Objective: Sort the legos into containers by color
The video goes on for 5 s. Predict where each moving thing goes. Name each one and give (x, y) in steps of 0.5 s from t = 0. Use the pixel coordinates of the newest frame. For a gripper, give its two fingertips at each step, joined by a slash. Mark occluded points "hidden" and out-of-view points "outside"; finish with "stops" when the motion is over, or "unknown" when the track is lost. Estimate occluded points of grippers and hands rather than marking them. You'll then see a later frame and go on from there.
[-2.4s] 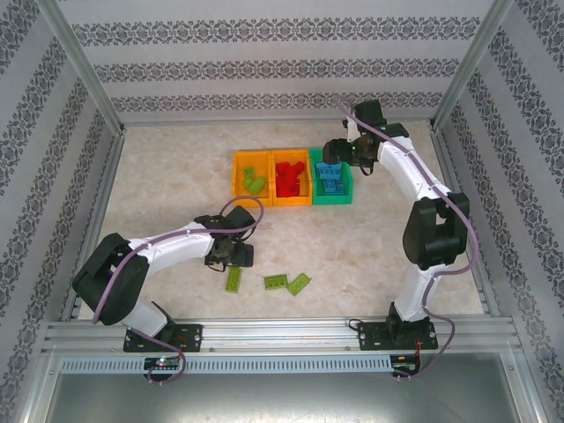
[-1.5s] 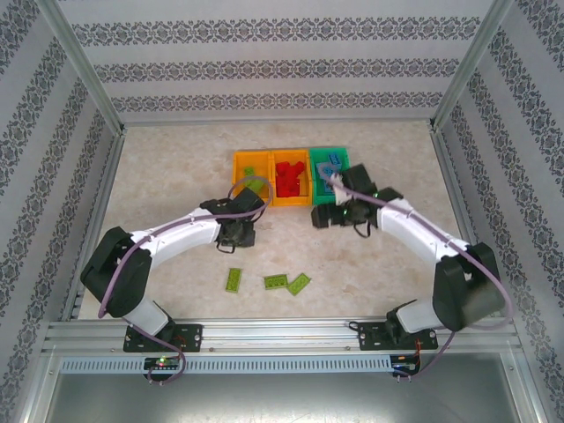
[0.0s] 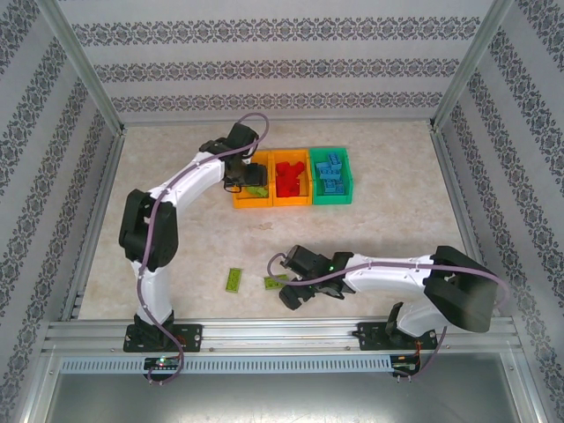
robot's left gripper: (241, 182)/(260, 181) (230, 187)/(250, 187) (213, 211)/(234, 210) (216, 251)/(237, 251) (219, 271)/(240, 272) (222, 279)/(243, 281) (228, 279)/(240, 280) (230, 267)/(239, 267) (232, 191)/(241, 190) (243, 171)/(250, 171) (243, 167)/(254, 166)
robot's right gripper: (288, 296)/(310, 276) (290, 292)/(306, 277) (294, 268)/(309, 258) (261, 189)/(276, 185) (254, 167)/(268, 169) (250, 167)/(267, 170) (249, 166)/(268, 169) (262, 172)/(282, 173) (272, 247)/(295, 238) (266, 269)/(291, 255) (265, 287)/(290, 270)

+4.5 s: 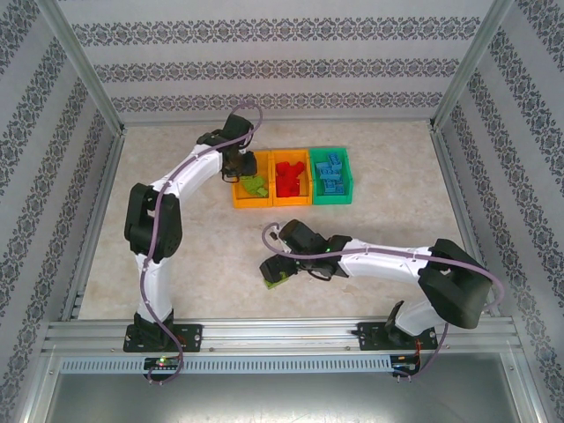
lime green lego brick: (276, 278) hidden hidden hidden hidden hidden (245, 172) stops
robot's left gripper: (243, 171)/(251, 170) (243, 167)/(255, 166) (232, 176)/(258, 172) (210, 184)/(240, 178) (193, 205)/(224, 199) (190, 209)/(222, 202) (188, 209)/(219, 203) (185, 210)/(216, 202) (154, 214)/(184, 201) (150, 208)/(182, 200) (154, 202)/(186, 198)
robot's right gripper: (266, 269)/(291, 255) (265, 287)/(290, 270) (266, 285)/(285, 272) (265, 270)/(282, 260) (262, 180)/(278, 182) (246, 162)/(260, 168) (239, 157)/(260, 167) (250, 132)/(271, 140) (340, 161)/(370, 161) (376, 186)/(407, 189) (372, 196)/(402, 199)

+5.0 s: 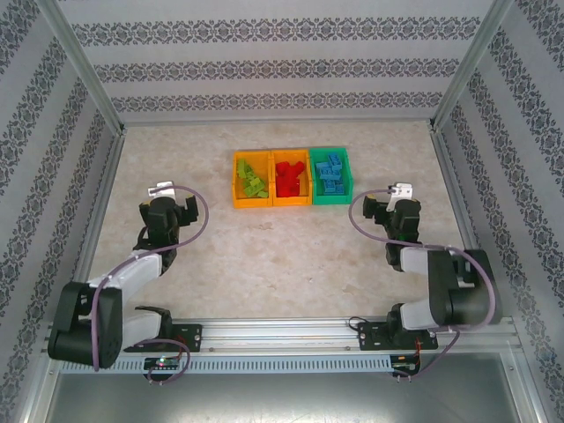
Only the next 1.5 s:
robot's left gripper: (154, 202)/(186, 197) (165, 204)/(195, 203) stops

